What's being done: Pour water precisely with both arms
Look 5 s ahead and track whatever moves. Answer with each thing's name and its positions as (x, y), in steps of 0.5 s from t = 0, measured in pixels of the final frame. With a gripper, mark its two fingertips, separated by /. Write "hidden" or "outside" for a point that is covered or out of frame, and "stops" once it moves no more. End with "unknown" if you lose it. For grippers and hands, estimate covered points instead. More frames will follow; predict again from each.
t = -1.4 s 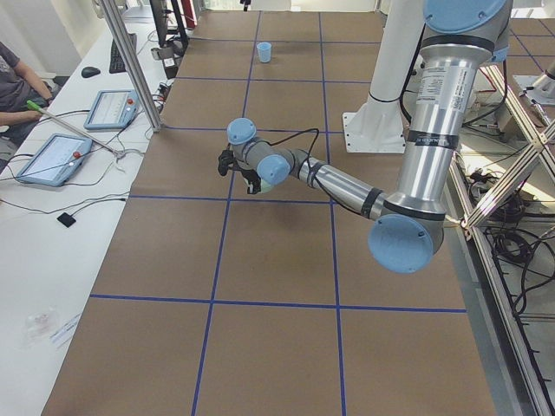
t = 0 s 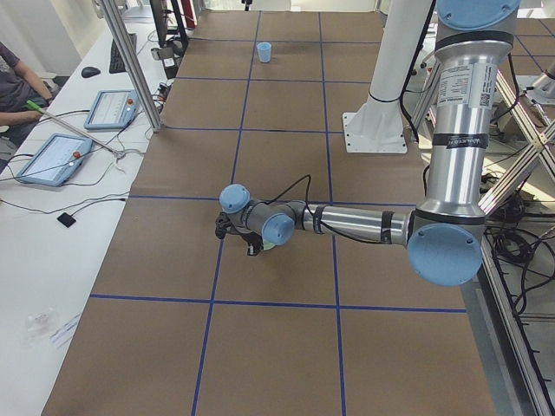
robot's left gripper: (261, 248)/(261, 248) (253, 255)/(256, 239) (224, 274)/(233, 248) (212, 304)/(221, 273) (218, 306)/(223, 273) (225, 307)/(227, 275) (227, 299)/(231, 267) (229, 297)/(235, 266) (229, 296)/(236, 265) (228, 292)/(235, 261) (227, 292)/(235, 261)
robot's right gripper: (245, 8)/(242, 1) (245, 8)/(242, 1) (249, 8)/(246, 1) (253, 9)/(251, 1) (257, 10)/(254, 2) (258, 10)/(255, 3) (258, 11)/(255, 3) (260, 10)/(257, 2) (264, 10)/(261, 2) stops

